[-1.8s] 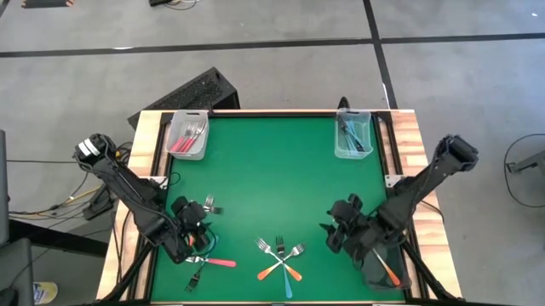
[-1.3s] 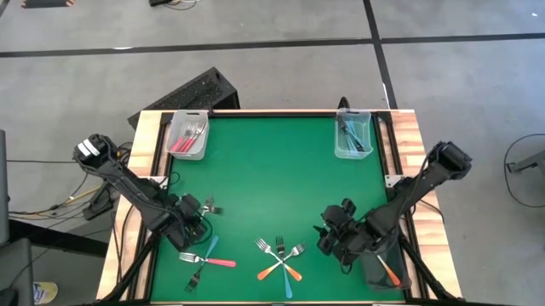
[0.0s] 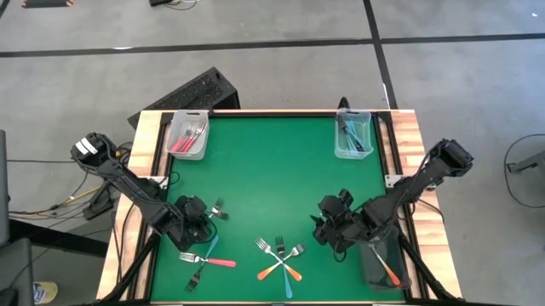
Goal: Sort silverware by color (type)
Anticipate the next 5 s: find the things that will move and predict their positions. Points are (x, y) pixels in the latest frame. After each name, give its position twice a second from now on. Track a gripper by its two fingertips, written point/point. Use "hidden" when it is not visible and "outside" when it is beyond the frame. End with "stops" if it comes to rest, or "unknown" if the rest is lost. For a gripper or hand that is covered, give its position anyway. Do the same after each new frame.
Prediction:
orange-handled fork: (205, 219) (205, 219) (206, 207) (215, 200) (227, 202) (235, 206) (282, 210) (343, 235) (381, 261) stops
blue-handled black fork: (206, 208) (209, 208) (191, 196) (181, 189) stops
robot's left gripper: (207, 217)/(210, 222) (207, 217)/(207, 217) (194, 203)/(194, 203) (222, 195)/(222, 195) (235, 197)/(235, 197) (241, 206)/(241, 206) (240, 211)/(241, 215) (236, 205)/(238, 209) (236, 207)/(237, 211) (236, 208)/(237, 212) (218, 219)/(219, 222)
robot's right gripper: (310, 216)/(318, 205) (307, 212)/(316, 201) (301, 209)/(310, 198) (274, 203)/(281, 192) (248, 203)/(254, 191) (248, 198)/(252, 189) (277, 191)/(277, 190) (353, 204)/(353, 203) (379, 237)/(379, 236) (376, 243)/(380, 234) (314, 208)/(320, 200)

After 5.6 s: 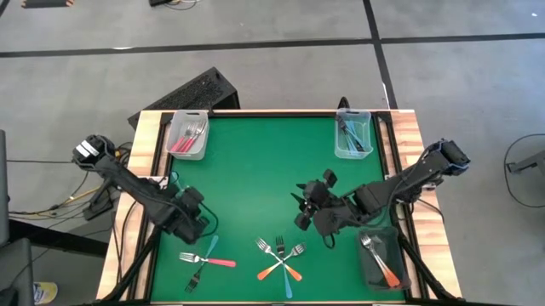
orange-handled fork: (279, 259) (279, 259) (279, 259) (279, 259) (280, 259) (282, 258) (280, 250) (279, 238) (280, 227) (288, 220) (323, 227)
robot's left gripper: (195, 203)/(197, 205) (196, 199)/(199, 203) (237, 229)/(237, 236) (244, 228)/(244, 236) (243, 226)/(242, 233) (240, 220)/(240, 227) (238, 211)/(239, 218) (234, 215)/(235, 222) stops
robot's right gripper: (291, 194)/(297, 186) (291, 191)/(297, 183) (290, 225)/(293, 216) (287, 254)/(289, 245) (275, 266)/(276, 258) (280, 257)/(282, 250) (279, 247)/(279, 246) (272, 235)/(272, 235) (271, 223)/(271, 222) (282, 213)/(282, 213) (325, 212)/(325, 212)

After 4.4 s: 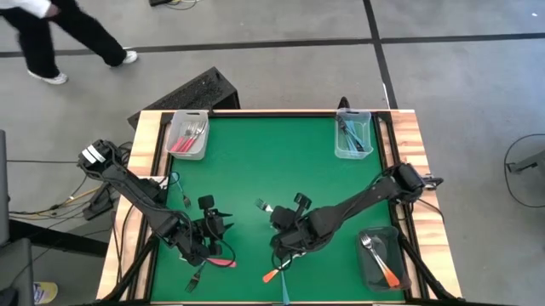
orange-handled fork: (281, 218) (316, 225) (347, 238) (377, 254) hidden (380, 261) stops
orange-handled fork: (285, 263) (285, 263) (285, 263) (285, 263) (285, 263) (285, 263) (285, 263) (286, 266) (306, 235) (336, 243) (365, 250)
blue-handled black fork: (283, 273) (283, 273) (283, 273) (283, 273) (283, 273) (283, 273) (283, 273) (284, 275) (297, 264) stops
robot's right gripper: (278, 215)/(278, 215) (313, 210)/(314, 209) (346, 232)/(346, 231) (376, 252)/(378, 251) (358, 255)/(366, 249) (309, 261)/(311, 251) (294, 265)/(293, 255) (294, 265)/(293, 258) (315, 238)/(315, 238) (358, 230)/(359, 230) (386, 259)/(387, 258)

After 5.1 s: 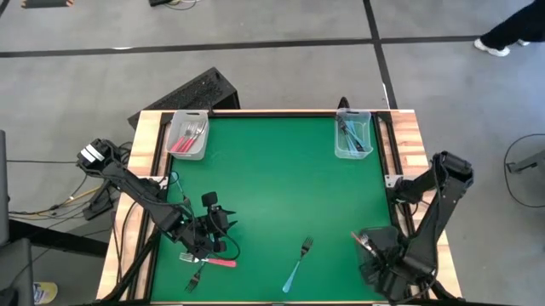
orange-handled fork: (380, 261) hidden (366, 262) stops
blue-handled black fork: (297, 264) (297, 264) (297, 264) (297, 264) (297, 264) (295, 266) (286, 265) (276, 239) (266, 212) (263, 210) (260, 208)
dark plastic bin: (384, 258) (383, 258) (374, 258) (368, 258) stops
robot's left gripper: (235, 213)/(237, 220) (235, 213)/(237, 220) (237, 214)/(238, 221) (237, 214)/(238, 221) (236, 214)/(238, 221) (236, 213)/(238, 220) (238, 213)/(239, 220) (248, 211)/(249, 219) (257, 213)/(258, 222) (263, 212)/(264, 222) (263, 212)/(264, 220)
robot's right gripper: (382, 262)/(384, 261) (372, 266)/(381, 261) (332, 252)/(341, 245) (309, 236)/(315, 228) (308, 242)/(314, 234) (306, 245)/(309, 241) (296, 236)/(297, 236) (281, 216)/(281, 216) (280, 205)/(280, 205) (276, 202)/(276, 202) (276, 203)/(276, 203)

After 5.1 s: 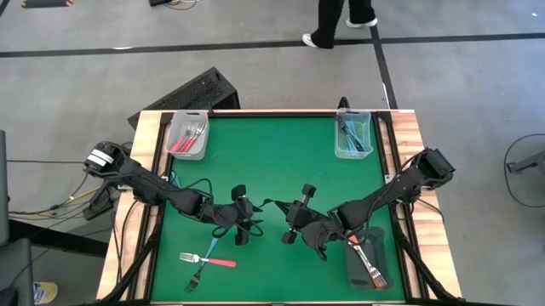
blue-handled black fork: (260, 207) (264, 203) (308, 149) hidden hidden hidden (350, 133) stops
robot's left gripper: (263, 211)/(264, 219) (263, 210)/(264, 216) (260, 211)/(261, 217) (255, 204)/(257, 210) (255, 202)/(257, 207) (257, 198)/(258, 203) (250, 202)/(252, 207) (215, 235)/(216, 241) (194, 208)/(196, 213) (187, 198)/(190, 203) (184, 200)/(187, 204)
robot's right gripper: (276, 203)/(276, 203) (279, 200)/(279, 200) (316, 150)/(316, 150) (367, 114)/(367, 114) (366, 126)/(366, 126) (354, 124)/(355, 123) (343, 124)/(353, 118) (298, 171)/(306, 162) (285, 196)/(291, 186) (280, 198)/(286, 189) (279, 198)/(286, 189)

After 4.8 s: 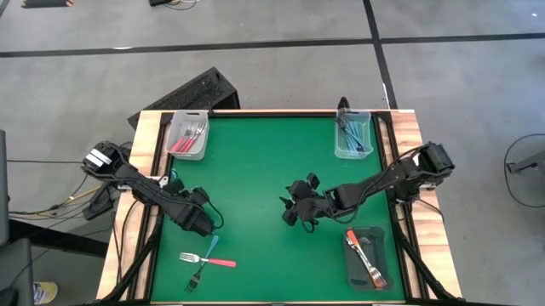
blue-handled black fork: (181, 189) (181, 188) (182, 183) (238, 201) (252, 214) (265, 224) (273, 205) (309, 156) (341, 128) (348, 132) (350, 134)
robot's left gripper: (188, 198)/(190, 203) (184, 198)/(186, 203) (192, 198)/(192, 198) (233, 207)/(233, 207) (260, 226)/(260, 226) (263, 225)/(263, 225) (264, 211)/(264, 213) (245, 193)/(248, 201) (232, 198)/(236, 206) (224, 208)/(228, 215) (211, 242)/(214, 250)
robot's right gripper: (279, 198)/(286, 189) (279, 198)/(286, 189) (279, 200)/(285, 190) (269, 212)/(273, 200) (270, 220)/(272, 207) (273, 225)/(274, 214) (273, 208)/(274, 208) (309, 146)/(309, 145) (344, 122)/(345, 121) (344, 128)/(350, 124) (309, 144)/(317, 137)

